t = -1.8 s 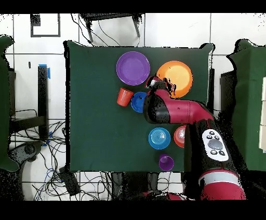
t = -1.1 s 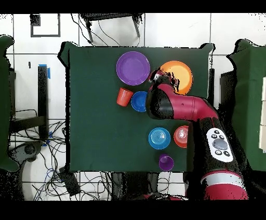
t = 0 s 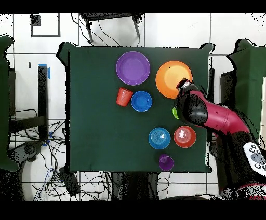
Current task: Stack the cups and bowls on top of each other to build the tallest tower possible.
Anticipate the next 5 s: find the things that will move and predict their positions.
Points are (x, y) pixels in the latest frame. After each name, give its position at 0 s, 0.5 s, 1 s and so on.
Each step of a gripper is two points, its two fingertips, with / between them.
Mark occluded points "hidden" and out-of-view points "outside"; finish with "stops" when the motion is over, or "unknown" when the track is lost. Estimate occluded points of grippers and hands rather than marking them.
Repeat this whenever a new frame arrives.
large orange bowl: (174, 80) (174, 80) (174, 78) (173, 77) (172, 76) (169, 74) (163, 72) (158, 71) stops
large purple bowl: (133, 68) (133, 68) (133, 68) (133, 68) (133, 68) (133, 68) (131, 68) (127, 66) stops
gripper: (187, 79)/(193, 85) (183, 82)/(188, 88) (177, 82)/(182, 87) (176, 81)/(182, 86) (175, 80)/(181, 85) (170, 78)/(176, 83) (159, 76)/(165, 81) (144, 75)/(150, 80) (137, 74)/(144, 79) (141, 63)/(148, 68) (142, 59)/(148, 64)

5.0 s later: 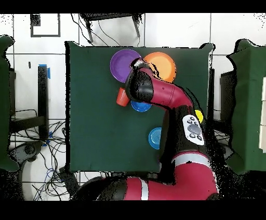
large purple bowl: (127, 66) (127, 66) (127, 66) (127, 66) (127, 66) (128, 69) (128, 67) (132, 65) (144, 59) (152, 54) (150, 56)
gripper: (142, 59)/(148, 64) (140, 64)/(146, 69) (140, 67)/(145, 72) (140, 72)/(145, 77) (139, 76)/(144, 81) (140, 79)/(140, 79) (140, 76)/(140, 76) (147, 73)/(147, 73) (160, 67)/(160, 67) (167, 64)/(167, 64) (165, 65)/(165, 65)

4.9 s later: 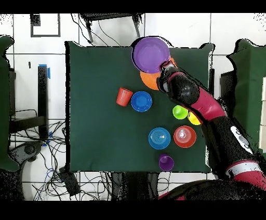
large purple bowl: (151, 55) (148, 57) (148, 61) (155, 65) (157, 67) (157, 64) (156, 63) (155, 63) (156, 64) (162, 65) (163, 65)
gripper: (165, 65)/(165, 65) (163, 67)/(163, 67) (164, 70)/(164, 70) (170, 73)/(170, 73) (171, 77)/(171, 77) (169, 75)/(169, 75) (168, 73)/(168, 73) (168, 73)/(168, 73) (170, 73)/(170, 73) (177, 74)/(177, 74) (177, 74)/(177, 74)

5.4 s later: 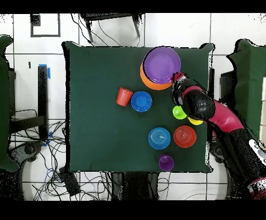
gripper: (176, 74)/(176, 74) (176, 74)/(176, 74) (171, 72)/(175, 78) (168, 70)/(172, 76) (171, 66)/(175, 72) (172, 63)/(177, 69) (167, 60)/(172, 66) (163, 57)/(168, 63) (161, 60)/(166, 66) (163, 65)/(168, 70) (164, 67)/(169, 72)

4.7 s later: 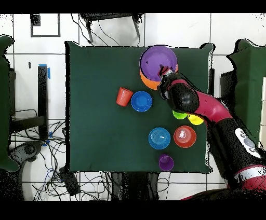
gripper: (163, 65)/(168, 71) (164, 67)/(168, 73) (163, 68)/(168, 74) (165, 69)/(169, 75) (166, 69)/(171, 75) (174, 62)/(179, 68) (176, 58)/(181, 64) (159, 65)/(166, 71) (138, 66)/(145, 72) (128, 70)/(135, 75) (132, 77)/(139, 83)

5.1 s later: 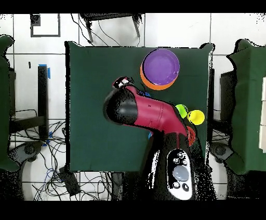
gripper: (129, 80)/(136, 86) (124, 80)/(129, 88) (131, 84)/(136, 91) (139, 80)/(143, 87) (135, 70)/(138, 78) (140, 57)/(141, 66) (138, 53)/(139, 62) (135, 54)/(136, 63) (135, 54)/(135, 63) (132, 51)/(132, 60) (130, 54)/(129, 63)

